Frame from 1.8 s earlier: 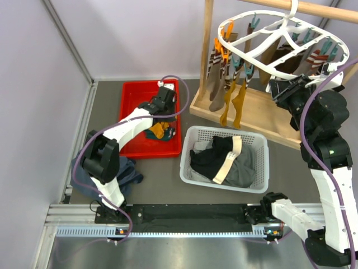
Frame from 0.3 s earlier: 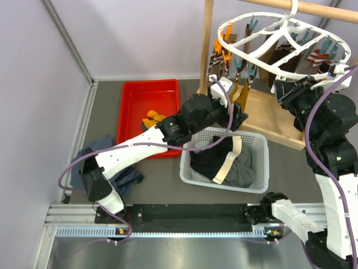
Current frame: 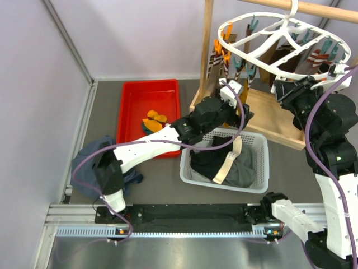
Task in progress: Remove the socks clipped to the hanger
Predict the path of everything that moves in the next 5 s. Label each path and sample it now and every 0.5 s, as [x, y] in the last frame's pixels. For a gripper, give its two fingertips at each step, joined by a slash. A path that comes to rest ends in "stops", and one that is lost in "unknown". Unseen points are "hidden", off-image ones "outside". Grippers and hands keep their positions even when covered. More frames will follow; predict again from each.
mustard sock with striped cuff: [243, 100] [244, 99] [247, 104] [251, 109] [248, 109] [248, 110] [247, 110] [248, 110] [246, 121] [227, 126] [179, 120]
robot's left gripper: [236, 102]/[252, 114] [244, 106]/[244, 106] [244, 108]/[244, 108] [252, 117]/[252, 117] [252, 118]/[252, 118] [252, 118]/[252, 118] [253, 118]/[253, 118] [254, 119]/[254, 119] [250, 122]/[250, 122] [230, 119]/[230, 119] [159, 99]/[159, 99]
robot's right gripper: [278, 80]/[280, 81] [278, 81]/[280, 82] [288, 88]/[298, 91] [275, 75]/[290, 76] [245, 79]/[259, 76] [239, 74]/[254, 71] [242, 72]/[255, 70] [248, 69]/[253, 68] [251, 67]/[255, 67] [253, 66]/[258, 66] [264, 71]/[269, 71]

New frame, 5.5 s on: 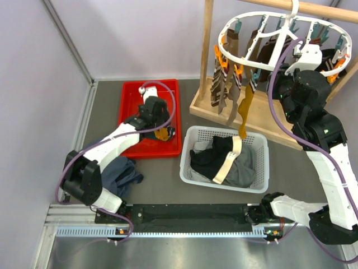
mustard sock with striped cuff: [246, 105] [248, 106] [246, 102] [249, 100] [248, 100] [247, 107] [249, 115] [246, 115] [245, 116] [245, 115] [231, 144]
taupe sock with maroon cuff: [234, 99] [234, 98] [234, 94] [234, 94] [233, 93] [235, 93] [233, 94] [231, 92] stops
robot's left gripper: [152, 119]/[167, 117] [197, 106]/[216, 114] [239, 117]/[256, 132] [239, 108]/[257, 119] [244, 113]/[244, 113] [243, 114]/[243, 114] [249, 123]/[249, 123] [247, 121]/[247, 121] [245, 125]/[245, 125] [246, 124]/[246, 124] [237, 126]/[237, 126]
robot's right gripper: [272, 76]/[276, 76] [273, 75]/[277, 75] [273, 74]/[277, 74] [271, 74]/[275, 74] [271, 74]/[275, 75] [277, 75]/[288, 76] [253, 79]/[268, 76] [248, 77]/[262, 74] [244, 75]/[260, 72] [248, 71]/[256, 69] [256, 67]/[256, 67]

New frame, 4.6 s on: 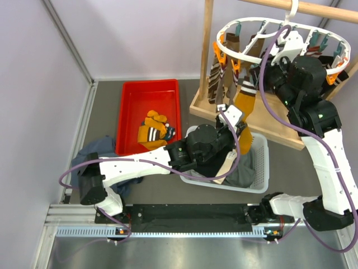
mustard sock with striped cuff: [244, 115] [222, 140] [168, 121] [162, 125] [161, 125] [159, 122] stops
taupe sock with maroon cuff: [231, 92] [231, 94] [237, 99] [244, 102] [246, 102] [244, 100] [246, 99] [248, 101] [250, 106] [248, 110] [249, 112]
taupe sock with maroon cuff: [220, 86] [219, 87] [225, 93] [229, 99] [231, 97] [230, 96] [231, 95] [232, 95] [231, 96] [227, 96] [231, 95]
robot's left gripper: [246, 124]/[246, 124] [229, 124]/[229, 124] [161, 103]/[161, 103] [150, 118]/[158, 116] [164, 101]/[184, 101] [218, 109]/[236, 122] [236, 111]/[253, 123] [244, 111]/[244, 111] [246, 120]/[246, 120] [249, 127]/[249, 127] [250, 127]/[250, 127]
robot's right gripper: [252, 69]/[255, 68] [257, 68]/[257, 68] [269, 70]/[271, 70] [274, 72]/[276, 72] [275, 72]/[278, 72] [274, 72]/[276, 72] [275, 73]/[277, 73] [274, 73]/[278, 73] [268, 81]/[282, 81] [255, 83]/[270, 78] [247, 79]/[262, 75]

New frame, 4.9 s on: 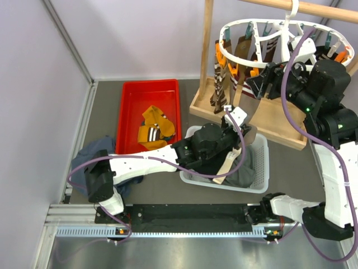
taupe sock with maroon cuff: [249, 112] [248, 113] [245, 121] [235, 135] [191, 122] [155, 125] [156, 133] [153, 131] stops
taupe sock with maroon cuff: [232, 95] [229, 95] [229, 94] [229, 95] [238, 100] [248, 107] [252, 109] [250, 108] [248, 106] [251, 104] [251, 104]
robot's left gripper: [250, 127]/[250, 127] [250, 129]/[250, 129] [248, 130]/[248, 130] [243, 131]/[243, 131] [197, 112]/[197, 112] [154, 108]/[155, 107] [146, 127]/[158, 124] [158, 102]/[176, 101] [218, 117]/[235, 129] [242, 114]/[260, 126] [251, 113]/[255, 115]
robot's right gripper: [248, 79]/[263, 74] [245, 79]/[260, 74] [245, 77]/[256, 73] [253, 71]/[253, 71] [263, 75]/[264, 74] [278, 77]/[279, 77] [281, 78]/[283, 78] [278, 78]/[281, 78] [274, 79]/[277, 79] stops

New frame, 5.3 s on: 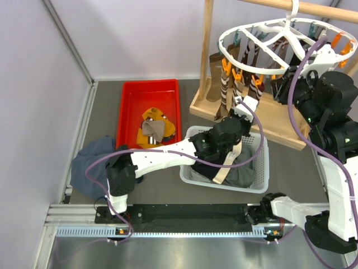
robot's left gripper: [252, 114]/[252, 114] [247, 117]/[247, 117] [250, 119]/[250, 119] [252, 121]/[252, 121] [253, 122]/[253, 122] stops
robot's right gripper: [272, 80]/[279, 79] [269, 85]/[283, 83] [257, 80]/[270, 78] [249, 79]/[263, 76] [247, 79]/[259, 77] [250, 78]/[257, 77] [249, 78]/[262, 77] [249, 76]/[263, 74] [247, 73]/[263, 71] [248, 73]/[262, 71] [250, 74]/[264, 73]

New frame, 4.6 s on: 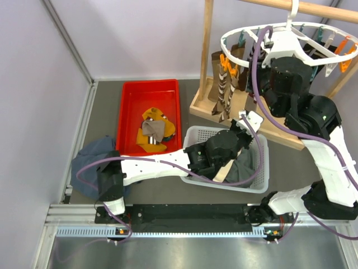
taupe sock with maroon cuff: [251, 109] [252, 109] [250, 110] [251, 112] [252, 112] [254, 114] [253, 116] stops
robot's right gripper: [249, 73]/[262, 71] [251, 74]/[264, 73] [247, 75]/[261, 74] [250, 74]/[257, 74] [252, 74]/[257, 73] [256, 75]/[272, 73] [259, 77]/[274, 76] [262, 79]/[277, 78] [261, 81]/[274, 80] [266, 79]/[268, 79] [264, 78]/[267, 77]

